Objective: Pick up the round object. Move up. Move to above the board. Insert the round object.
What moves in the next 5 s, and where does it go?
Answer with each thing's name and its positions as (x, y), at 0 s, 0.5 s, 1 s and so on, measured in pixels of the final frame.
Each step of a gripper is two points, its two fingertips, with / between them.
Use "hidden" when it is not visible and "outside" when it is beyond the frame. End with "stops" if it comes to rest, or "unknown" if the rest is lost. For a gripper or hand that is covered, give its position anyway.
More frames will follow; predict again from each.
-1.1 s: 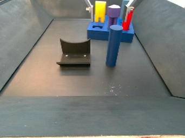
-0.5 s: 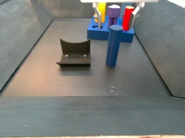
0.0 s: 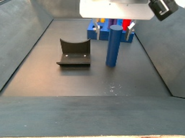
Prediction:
dark blue cylinder: (114, 46) (111, 46) (111, 47) (111, 47) (112, 47) (112, 47) (112, 47) (112, 47) (112, 47) (112, 47) (98, 33)
gripper: (100, 39)/(124, 40) (104, 41)/(119, 41) (107, 41)/(117, 42) (107, 42)/(118, 42) (107, 42)/(118, 42) (107, 42)/(118, 42) (107, 42)/(118, 42) (107, 42)/(118, 42) (107, 42)/(118, 42) (107, 42)/(118, 42) (92, 25)/(102, 26)

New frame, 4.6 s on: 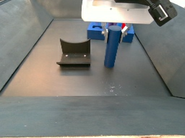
dark blue cylinder: (112, 47) (95, 29) hidden hidden hidden hidden (108, 0) (110, 3) (113, 5) (114, 8) (115, 10)
gripper: (107, 42)/(118, 42) (88, 21)/(99, 22) outside outside outside outside outside outside outside (111, 1)/(119, 1) (111, 1)/(119, 2)

